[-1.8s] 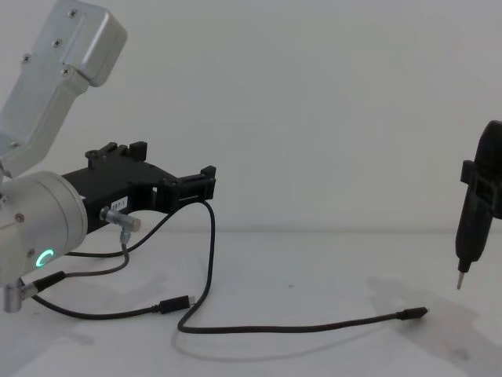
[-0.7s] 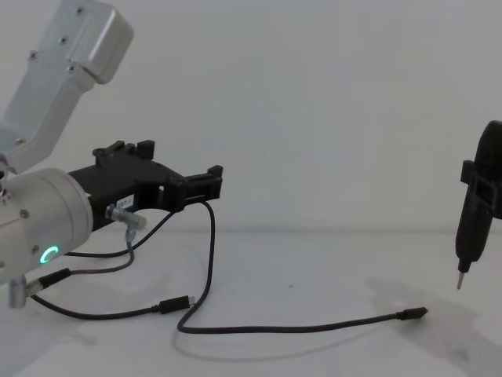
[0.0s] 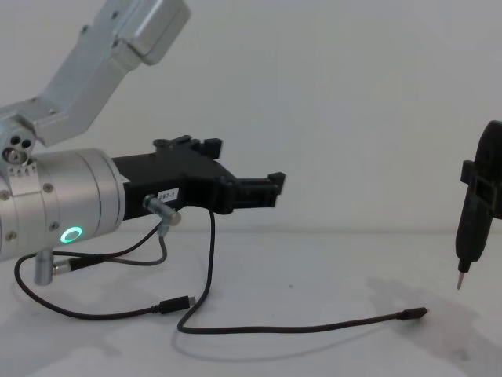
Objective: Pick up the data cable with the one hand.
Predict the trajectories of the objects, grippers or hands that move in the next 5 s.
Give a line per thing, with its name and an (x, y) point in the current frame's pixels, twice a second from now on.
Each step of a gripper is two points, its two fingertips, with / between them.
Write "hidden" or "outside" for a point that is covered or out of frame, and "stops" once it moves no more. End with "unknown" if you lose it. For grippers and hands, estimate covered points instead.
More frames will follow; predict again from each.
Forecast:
left gripper: (278, 180)/(214, 146) (322, 204)/(266, 156) (339, 247)/(297, 178) (357, 285)/(319, 208) (373, 321)/(335, 238) (376, 337)/(336, 259) (382, 342)/(341, 267) (382, 344)/(341, 270) (381, 342)/(340, 271) (381, 338)/(342, 272) (375, 327)/(348, 281)

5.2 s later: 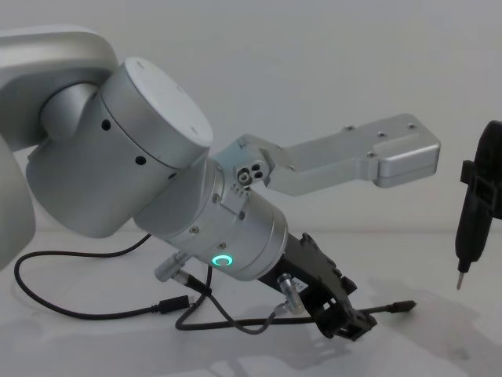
black data cable: (200, 280) (197, 276) (200, 272) (205, 267) (211, 261) (214, 257) (214, 256) (214, 255) (214, 255) (213, 269) (212, 293)
black test pen: (479, 200) (479, 200) (483, 193) (494, 175) (500, 169) (500, 173) (500, 159) (499, 156) (497, 160) stops
left gripper: (372, 321)/(351, 287) (364, 309)/(357, 296) (367, 300)/(363, 292) (378, 280)/(373, 273) (385, 253)/(380, 245) (386, 242)/(381, 233) (387, 238)/(381, 229) (387, 236)/(381, 229) (387, 236)/(381, 229) (388, 239)/(380, 226) (391, 243)/(379, 223)
right gripper: (467, 173)/(482, 165) (467, 173)/(482, 165) (473, 163)/(488, 156) (486, 144)/(500, 139) outside outside outside outside outside outside outside

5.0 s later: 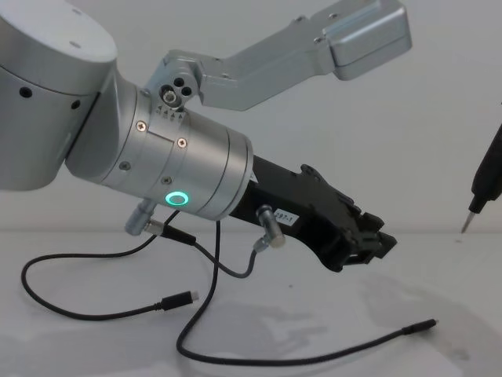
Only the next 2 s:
black test pen: (498, 162) (492, 176) (482, 192) (479, 200) (479, 200)
left gripper: (391, 243)/(379, 223) (382, 237)/(347, 198) (366, 225)/(311, 172) (309, 196)/(248, 155) (256, 180)/(191, 148)
right gripper: outside outside (475, 159)/(489, 152) (467, 173)/(482, 165) (467, 173)/(482, 165)

